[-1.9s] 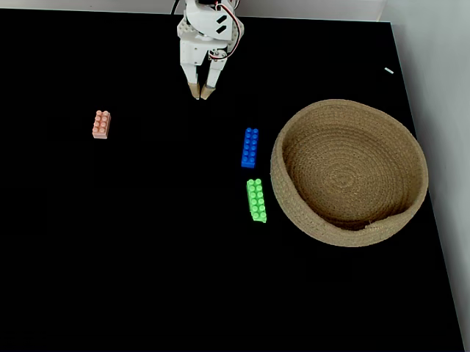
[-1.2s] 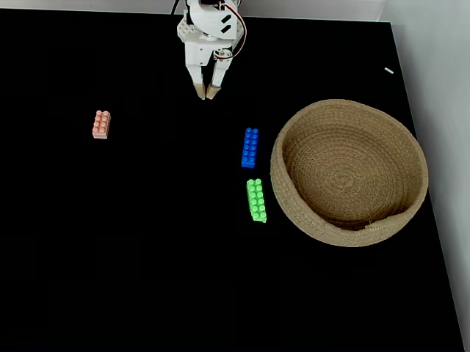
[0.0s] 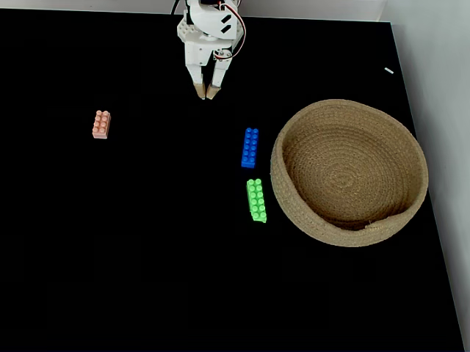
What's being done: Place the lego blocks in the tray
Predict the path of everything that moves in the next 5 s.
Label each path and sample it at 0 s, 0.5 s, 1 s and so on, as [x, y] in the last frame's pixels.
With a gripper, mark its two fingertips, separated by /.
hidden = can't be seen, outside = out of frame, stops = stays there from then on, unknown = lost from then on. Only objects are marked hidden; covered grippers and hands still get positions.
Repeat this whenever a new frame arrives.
blue lego block: [250, 147] [250, 147] [250, 147] [250, 147] [250, 147] [250, 147] [239, 142] [302, 131] [341, 156] [351, 175] [351, 175]
white robot gripper: [203, 99]/[209, 99] [207, 101]/[213, 101] [218, 109]/[253, 109] [224, 123]/[263, 128] [226, 134]/[265, 140] [235, 142]/[269, 150] [230, 141]/[249, 147] [290, 135]/[314, 131] [321, 136]/[366, 121] [306, 149]/[359, 133] [273, 168]/[321, 159]

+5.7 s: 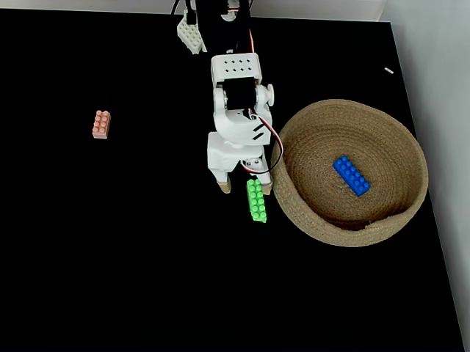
green lego block: [256, 200] [248, 204] [247, 205] [279, 197] [310, 189] [305, 175] stops
pink lego block: [101, 125] [101, 125] [101, 125] [101, 125] [101, 125] [101, 125] [101, 125] [101, 125] [101, 125] [99, 127] [112, 130]
white robot gripper: [227, 193]/[267, 194] [229, 202]/[258, 205] [237, 204]/[261, 206] [273, 178]/[310, 171] [308, 152]/[358, 137] [262, 142]/[319, 133] [112, 108]/[155, 123] [81, 106]/[124, 117] [88, 126]/[130, 131] [86, 133]/[116, 139] [99, 141]/[120, 147]

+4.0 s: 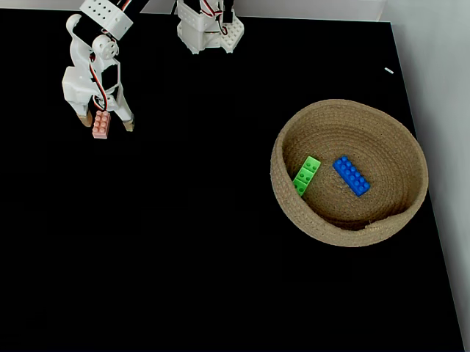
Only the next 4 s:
pink lego block: [101, 125] [99, 127] [112, 130] [198, 134] [303, 138] [300, 162] [287, 166] stops
white robot gripper: [88, 126]/[130, 131] [86, 133]/[116, 139] [99, 141]/[120, 147] [185, 148]/[209, 151] [294, 149]/[322, 148] [293, 154]/[334, 153] [242, 142]/[264, 143] [202, 121]/[209, 121] [198, 115]/[204, 114]

